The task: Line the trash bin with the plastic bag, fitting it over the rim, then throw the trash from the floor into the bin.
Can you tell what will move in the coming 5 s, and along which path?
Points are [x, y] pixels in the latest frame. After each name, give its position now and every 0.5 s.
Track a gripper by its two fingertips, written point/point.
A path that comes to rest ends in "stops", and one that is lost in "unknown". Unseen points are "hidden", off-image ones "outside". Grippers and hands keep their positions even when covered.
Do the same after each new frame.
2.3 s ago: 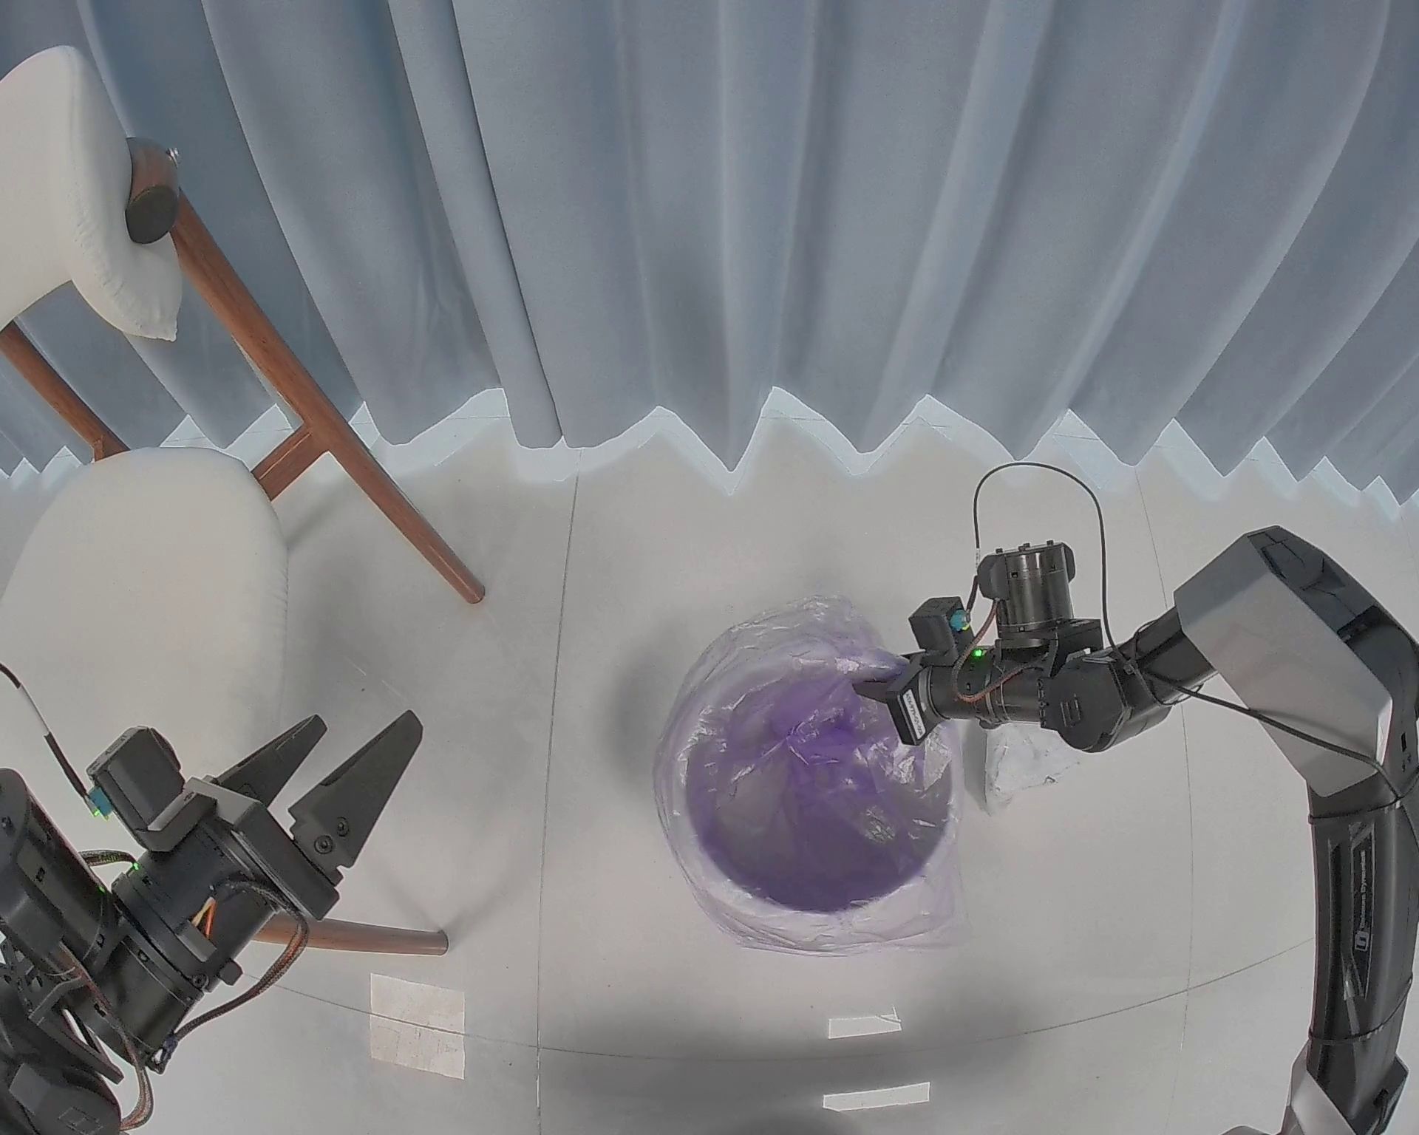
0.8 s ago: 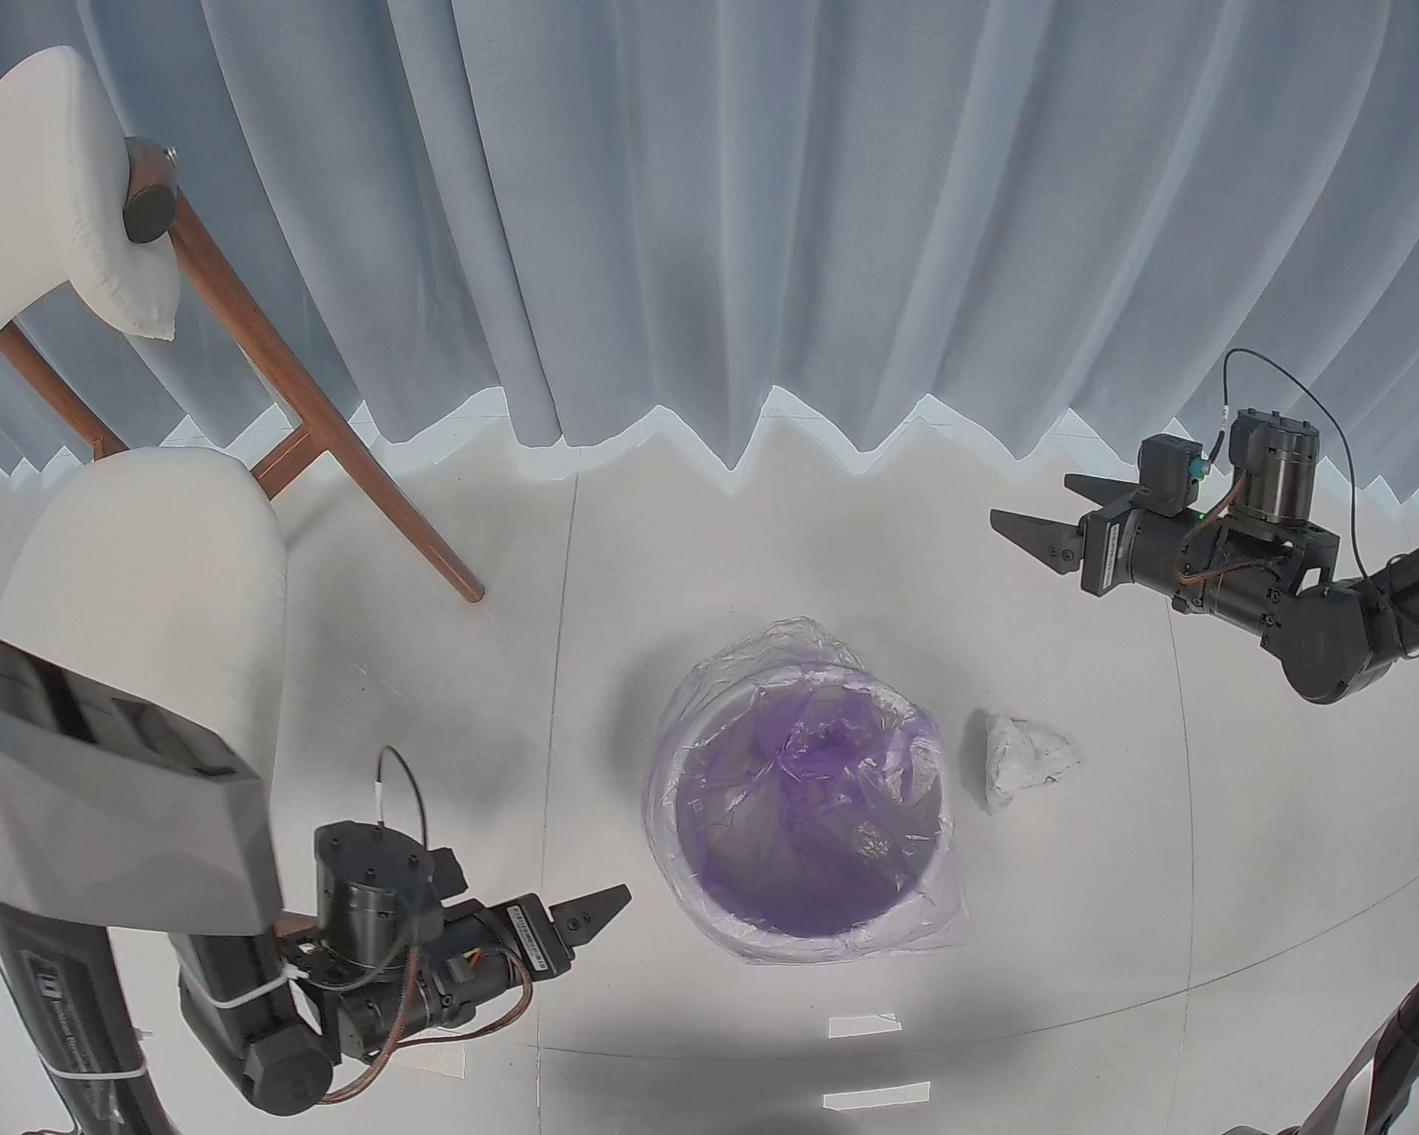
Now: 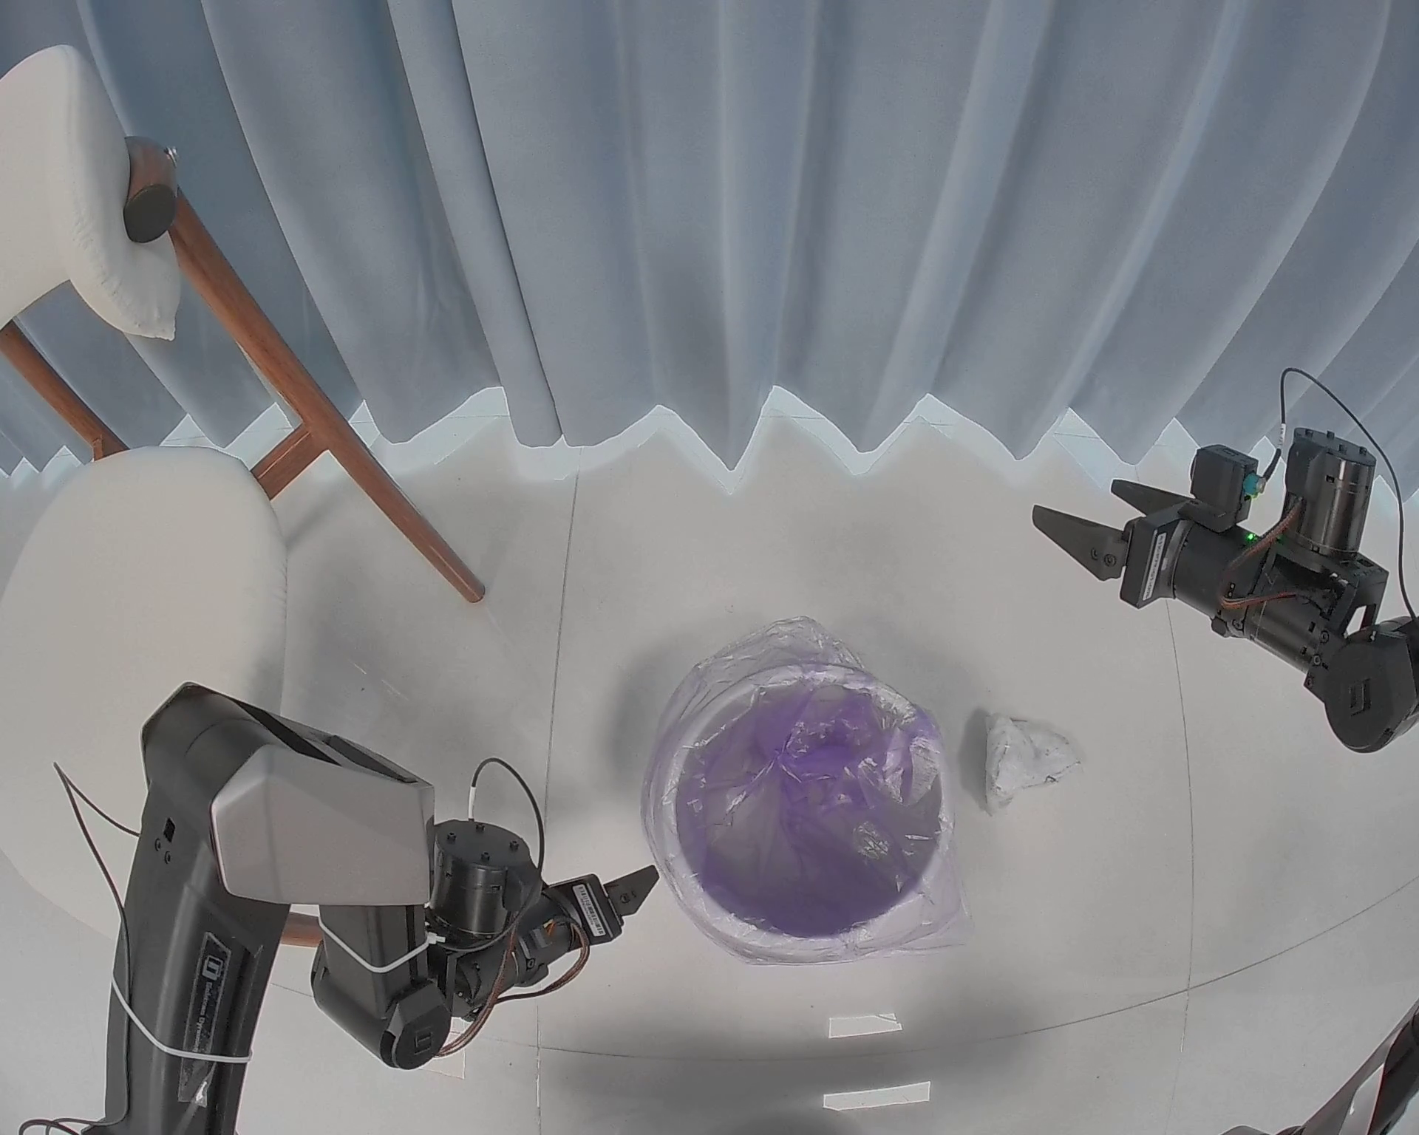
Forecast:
robot's left gripper: [565, 896]/[650, 874] [576, 882]/[661, 860] [578, 884]/[663, 864] [587, 877]/[672, 858] [625, 843]/[657, 837] [628, 858]/[632, 858] [616, 860]/[621, 860] [612, 851]/[618, 851] [543, 844]/[644, 841] [450, 801]/[562, 794] [309, 804]/[409, 799]
robot's right gripper: [1042, 519]/[1117, 496] [1043, 521]/[1118, 500] [1038, 537]/[1115, 513] [1026, 554]/[1105, 528] [1020, 562]/[1099, 534] [1020, 565]/[1098, 537] [1021, 578]/[1100, 550] [1023, 591]/[1101, 562] [1029, 595]/[1108, 566] [1056, 621]/[1134, 591] [1111, 737]/[1188, 700]

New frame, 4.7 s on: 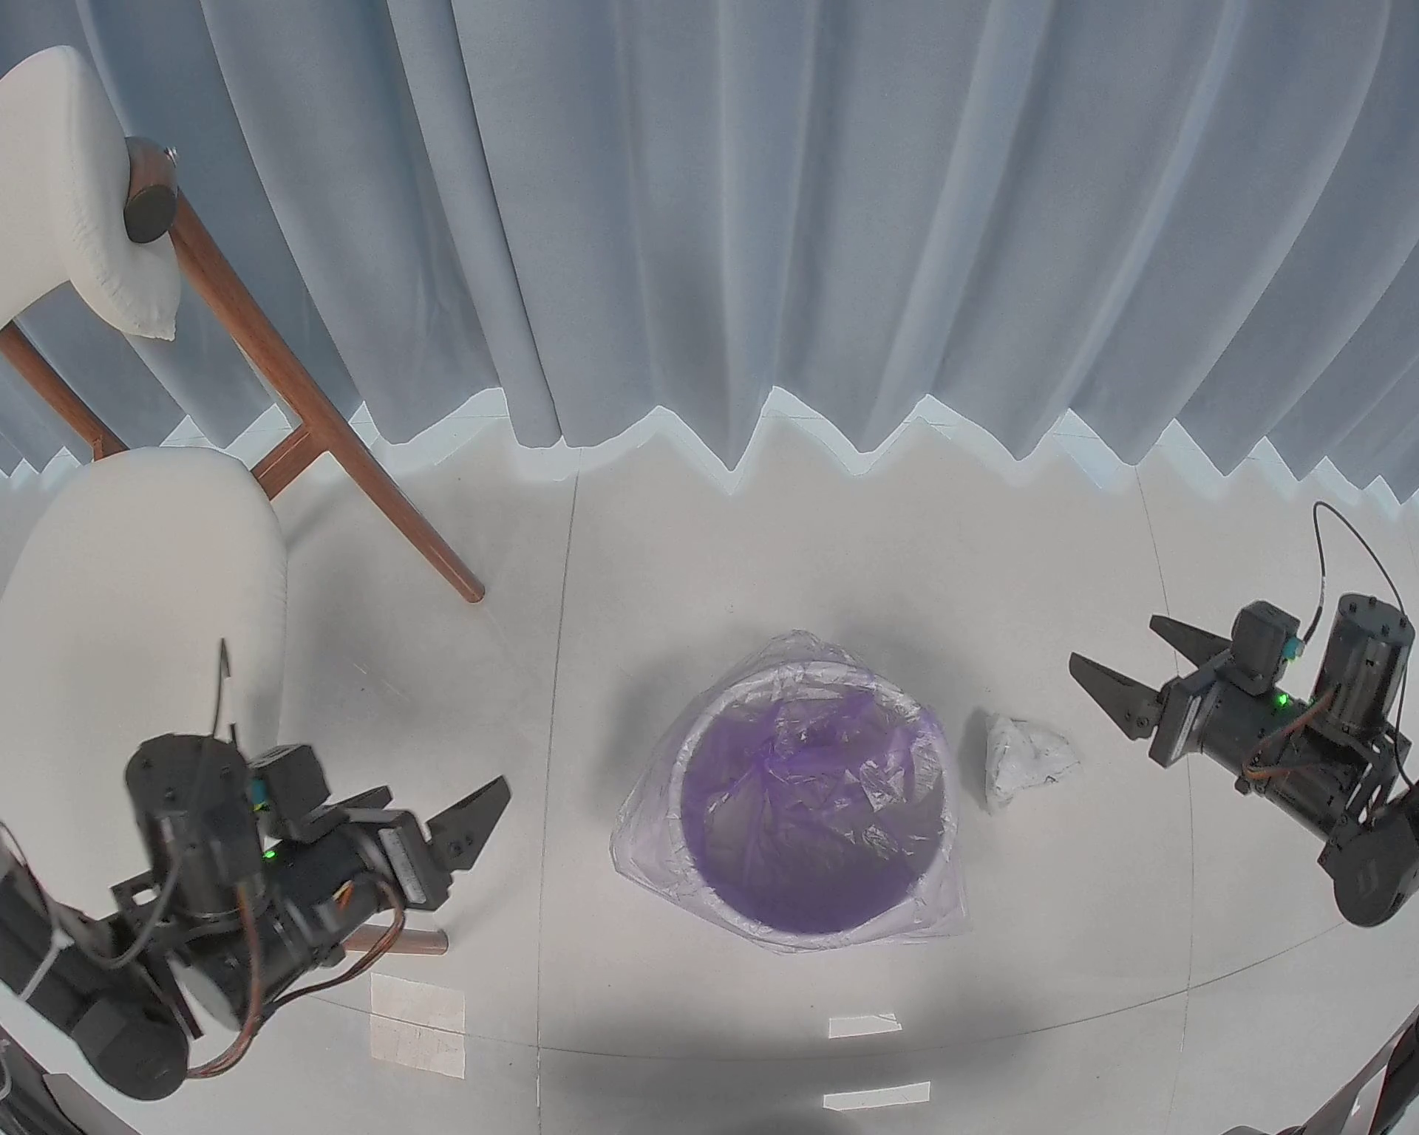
purple plastic bag: [796, 798] [796, 798] [792, 796] [730, 805] [734, 743] [733, 704] [732, 666] stops
crumpled white paper: [1027, 758] [1027, 758] [1024, 760] [980, 767] [980, 716] [976, 687] [972, 658] stops
robot's left gripper: [391, 793]/[503, 788] [297, 799]/[392, 792] [300, 841]/[394, 840] [284, 840]/[374, 834] [287, 839]/[378, 836] [329, 746]/[419, 738] [371, 762]/[471, 753] [381, 773]/[483, 765] [475, 837]/[584, 847] [582, 768]/[682, 792] [634, 782]/[639, 783]
robot's right gripper: [1078, 664]/[1156, 631] [1119, 777]/[1193, 742] [1119, 786]/[1194, 754] [1099, 802]/[1176, 767] [1089, 814]/[1165, 780] [1006, 775]/[1081, 771] [906, 722]/[979, 758] [843, 787]/[921, 817] [833, 812]/[916, 819] [832, 798]/[915, 803] [829, 793]/[912, 797]

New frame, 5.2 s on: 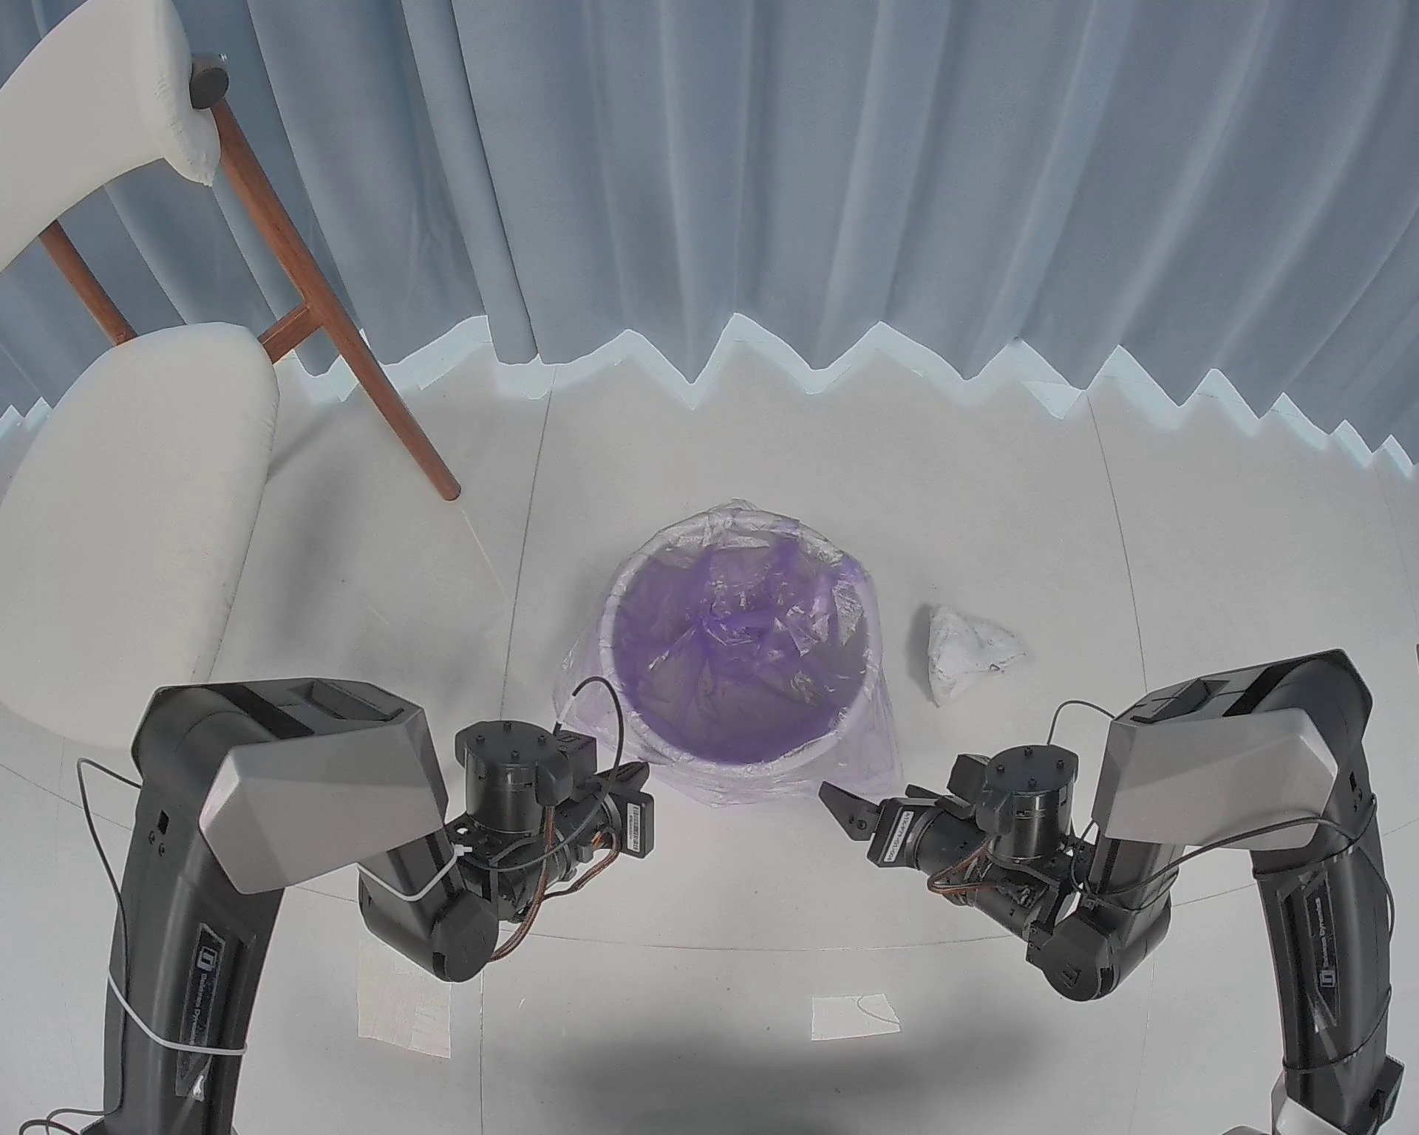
robot's left gripper: [638, 767]/[643, 768] [644, 786]/[649, 787] [646, 797]/[651, 799] [649, 745]/[654, 747] [665, 758]/[670, 759] [661, 785]/[666, 787] [666, 789]/[670, 791] [657, 794]/[662, 796] [630, 801]/[634, 803] [638, 802]/[642, 804] [599, 781]/[604, 783]
robot's right gripper: [829, 792]/[911, 796] [832, 793]/[914, 798] [837, 797]/[920, 801] [838, 796]/[920, 801] [841, 795]/[923, 800] [843, 791]/[926, 797] [858, 786]/[865, 784] [863, 778]/[868, 776] [853, 762]/[858, 761] [859, 741]/[864, 740] [897, 727]/[902, 726]

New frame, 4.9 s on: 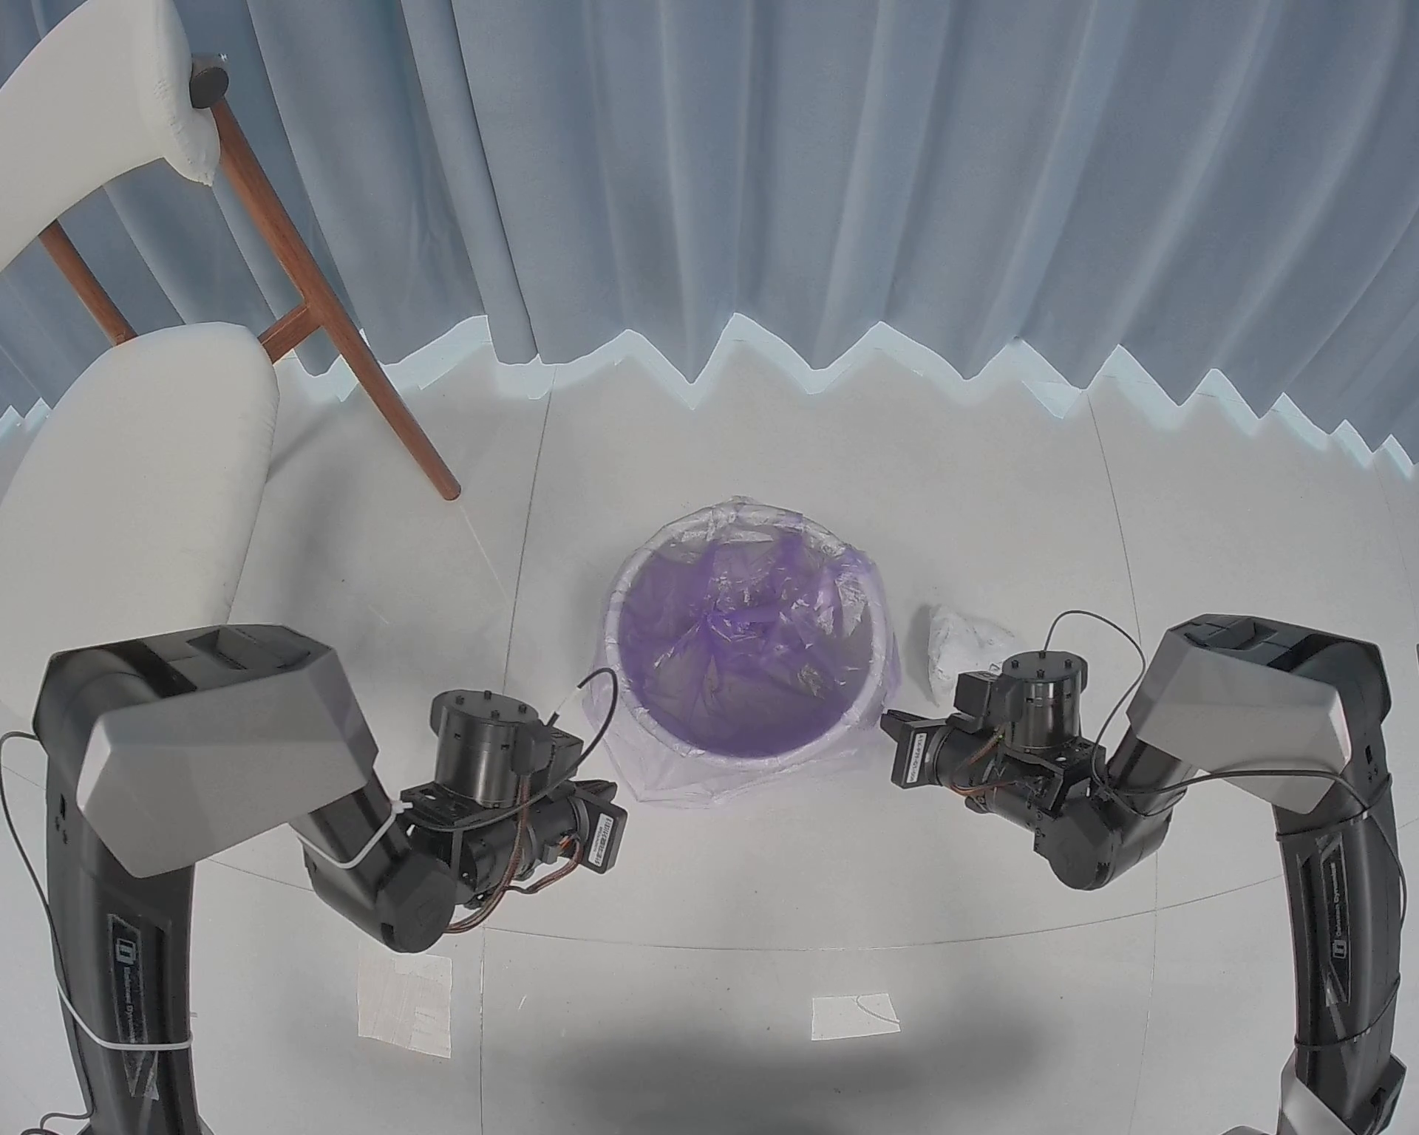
purple plastic bag: [743, 656] [741, 658] [741, 663] [742, 696] [743, 727] stops
crumpled white paper: [971, 652] [971, 652] [971, 656] [973, 684] [974, 712] [971, 718] [967, 724] [1032, 679] [1110, 641] [1111, 600] [947, 654]
robot's left gripper: [606, 788]/[611, 790] [546, 749]/[551, 751] [388, 622]/[506, 656] [299, 496]/[415, 510] [293, 508]/[410, 529] [299, 550]/[416, 578] [273, 545]/[390, 565] [233, 523]/[345, 534] [174, 554]/[280, 561] [95, 603]/[193, 611] [32, 649]/[127, 669]
robot's right gripper: [888, 723]/[892, 723] [961, 721]/[966, 721] [1067, 679]/[1071, 679] [1056, 694]/[1060, 694] [992, 716]/[1062, 714] [951, 705]/[1019, 700] [947, 747]/[968, 746] [1008, 685]/[1022, 685] [1100, 659]/[1113, 659] [1103, 588]/[1116, 581] [923, 671]/[937, 657]

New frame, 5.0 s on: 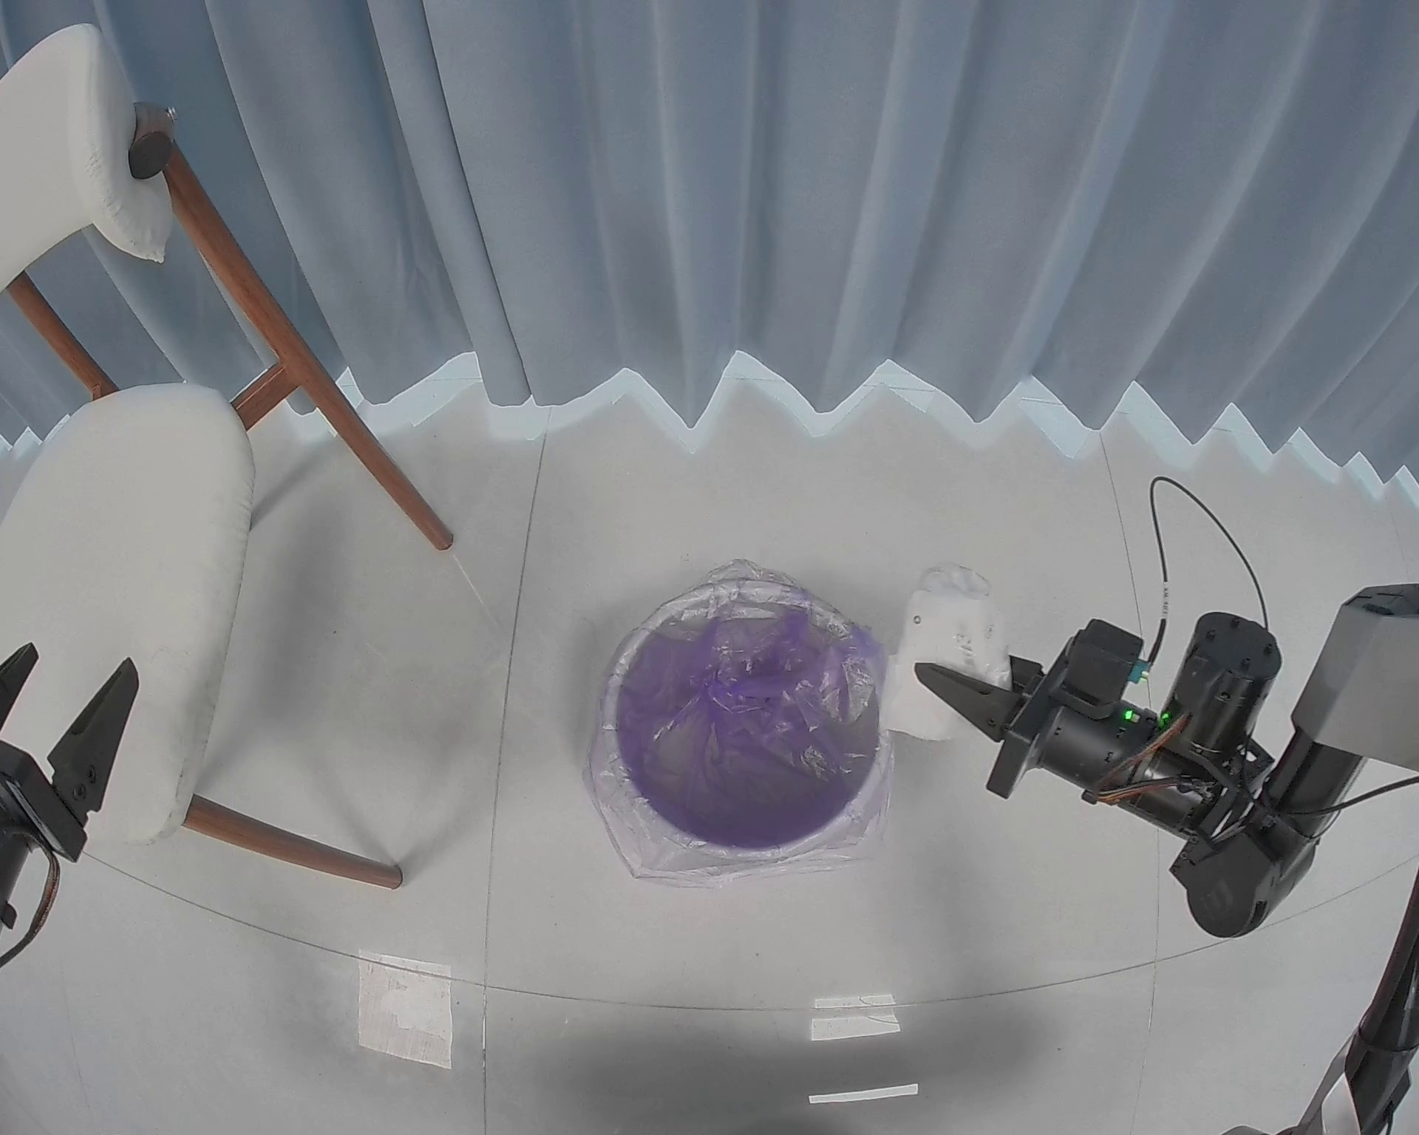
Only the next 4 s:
crumpled white paper: [947, 654] [826, 688] [764, 715] [752, 747] stops
robot's left gripper: [32, 649]/[127, 669] [32, 681]/[130, 712] [44, 766]/[146, 808] [40, 803]/[141, 852] [48, 885]/[152, 946] [61, 938]/[164, 1004] [36, 939]/[132, 979] [55, 948]/[154, 996] [71, 955]/[173, 1012]
robot's right gripper: [923, 671]/[937, 657] [797, 699]/[811, 683] [721, 754]/[783, 691] [773, 663]/[851, 593] [1052, 572]/[1120, 505] [1281, 758]/[1332, 665] [1316, 933]/[1389, 874] [1337, 948]/[1411, 900] [1333, 954]/[1409, 901]

